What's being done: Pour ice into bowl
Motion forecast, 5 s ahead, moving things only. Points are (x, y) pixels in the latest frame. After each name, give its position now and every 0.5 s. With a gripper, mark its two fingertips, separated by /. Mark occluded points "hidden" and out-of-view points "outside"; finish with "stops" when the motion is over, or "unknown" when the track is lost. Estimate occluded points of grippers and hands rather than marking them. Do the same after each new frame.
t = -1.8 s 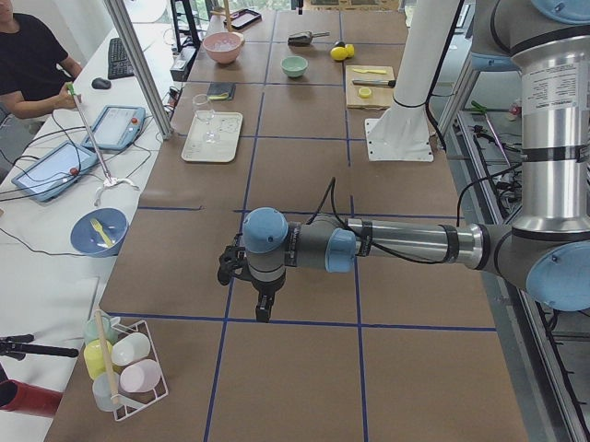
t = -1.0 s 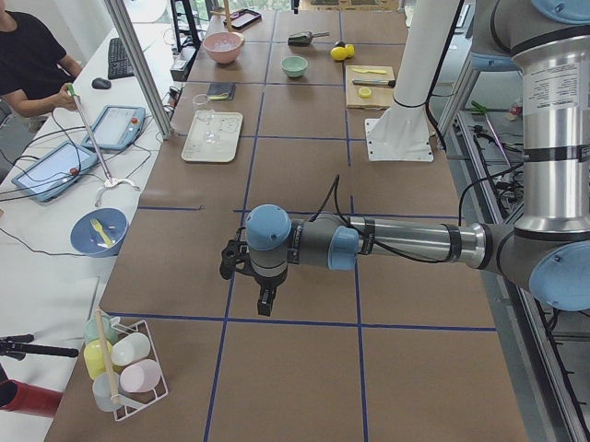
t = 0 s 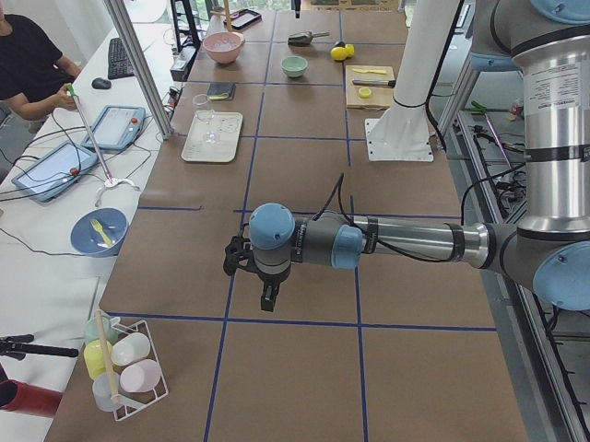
green bowl: (294, 66) (294, 66) (294, 66) (294, 66) (294, 66) (295, 65) (294, 75) (293, 102) (292, 134) (294, 142) (297, 147)
robot's left gripper: (271, 304)/(279, 272) (276, 304)/(283, 271) (277, 302)/(284, 270) (277, 301)/(284, 269) (276, 299)/(284, 267) (277, 294)/(284, 262) (276, 291)/(283, 259) (274, 290)/(282, 258) (269, 287)/(278, 255) stops
robot's right gripper: (297, 19)/(297, 12) (298, 37)/(297, 31) (292, 56)/(292, 49) (290, 66)/(290, 59) (292, 66)/(292, 61) (295, 63)/(295, 62) (292, 69)/(292, 69) (294, 100)/(294, 100) (297, 130)/(297, 129) (302, 142)/(302, 142) (300, 143)/(304, 138)

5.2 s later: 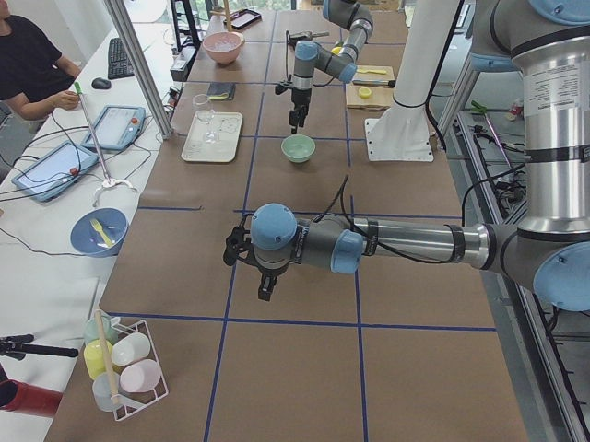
robot's left gripper: (268, 291)/(278, 260) (265, 273)/(275, 244) (269, 245)/(278, 219) (281, 243)/(285, 217) (286, 247)/(290, 221) (290, 257)/(291, 231) (296, 259)/(298, 235) (308, 254)/(311, 230) (311, 256)/(313, 234) (309, 257)/(310, 235) (307, 258)/(308, 236)
robot's right gripper: (294, 136)/(300, 131) (282, 93)/(290, 88) (281, 81)/(288, 76) stops

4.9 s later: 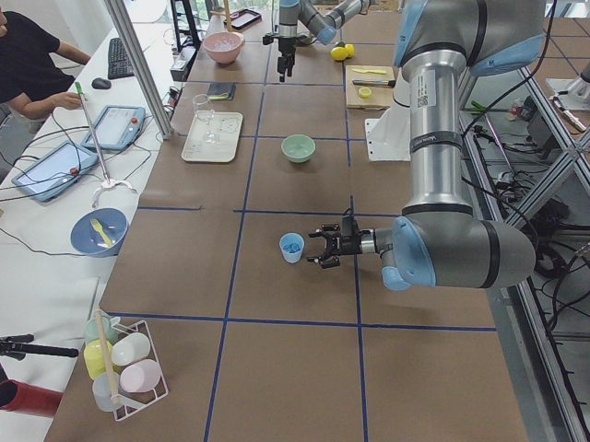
light blue cup: (291, 248) (291, 248) (291, 248) (291, 248) (291, 248) (291, 248) (291, 248) (288, 247) (283, 229) (278, 190) (279, 161)
robot's left gripper: (307, 258)/(309, 236) (304, 261)/(306, 239) (301, 264)/(302, 242) (297, 263)/(297, 241) (293, 264)/(293, 242) (290, 263)/(290, 242) (287, 265)/(287, 243) (285, 262)/(285, 245) (276, 250)/(277, 235) (268, 206)/(273, 193) (267, 170)/(272, 160)

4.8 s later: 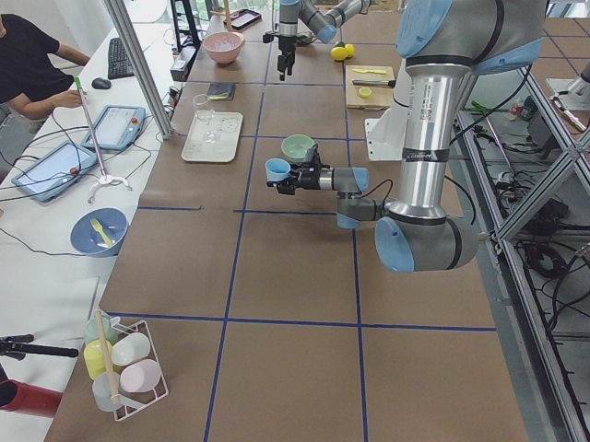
light blue cup: (277, 170) (281, 151) (284, 138) (288, 138) (290, 143) (289, 147) (289, 147) (290, 147) (290, 146) (291, 143) (292, 138)
robot's left gripper: (267, 185)/(272, 173) (267, 158)/(273, 149) (274, 149)/(281, 142) (278, 147)/(286, 146) (279, 148)/(288, 154) (279, 146)/(286, 156) (277, 142)/(283, 156) (281, 142)/(286, 158) (281, 140)/(285, 156) (281, 138)/(285, 154) (281, 132)/(286, 146)

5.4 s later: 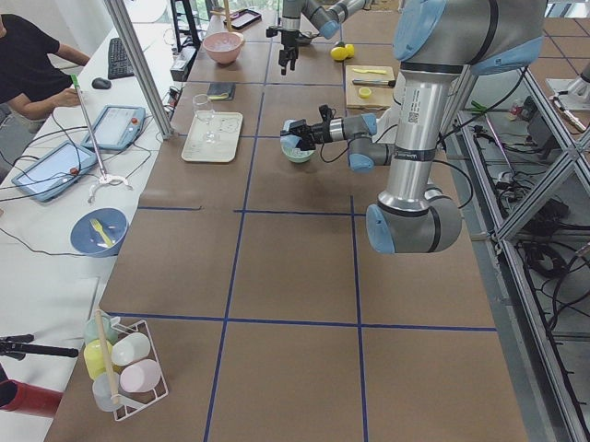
light blue cup: (292, 134) (292, 142) (292, 149) (292, 156) (293, 190) (294, 219) (294, 228) (294, 238) (295, 241) stops
robot's left gripper: (281, 135)/(287, 144) (281, 143)/(287, 145) (282, 148)/(287, 143) (285, 169)/(288, 159) (286, 201)/(288, 189) (285, 240)/(288, 224) (283, 246)/(287, 231) (285, 252)/(288, 238) (287, 256)/(291, 241) stops

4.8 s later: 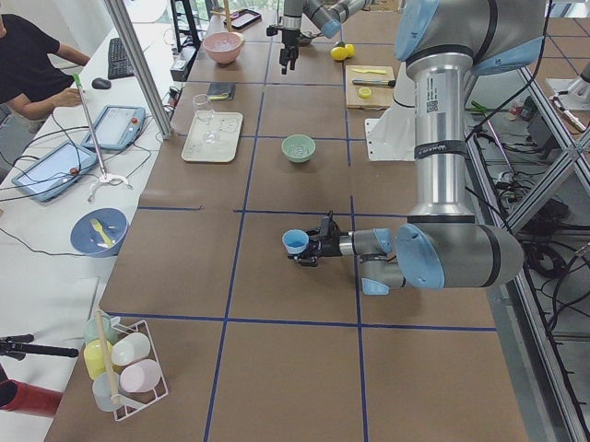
green bowl: (298, 148) (298, 148) (298, 148) (298, 148) (298, 148) (298, 148) (298, 148) (298, 148) (298, 148) (297, 144) (296, 131)
green-handled reacher tool: (96, 146) (96, 146) (96, 146) (96, 146) (96, 146) (96, 146) (96, 144) (97, 143) (100, 139) (103, 137) (106, 137)
robot's left gripper: (288, 256)/(292, 241) (290, 259)/(295, 239) (296, 258)/(304, 238) (307, 267)/(317, 247) (318, 278)/(330, 259) (307, 291)/(322, 272) (279, 299)/(295, 282) (256, 301)/(274, 280) (248, 302)/(262, 277) (247, 303)/(259, 276) (250, 309)/(260, 280)
robot's right gripper: (284, 76)/(291, 72) (284, 76)/(291, 72) (285, 74)/(292, 70) (285, 74)/(292, 70) (285, 75)/(293, 71) (293, 87)/(298, 83) (304, 113)/(309, 107) (297, 136)/(303, 128) (296, 145)/(302, 136) (300, 148)/(304, 141) (301, 136)/(301, 135)

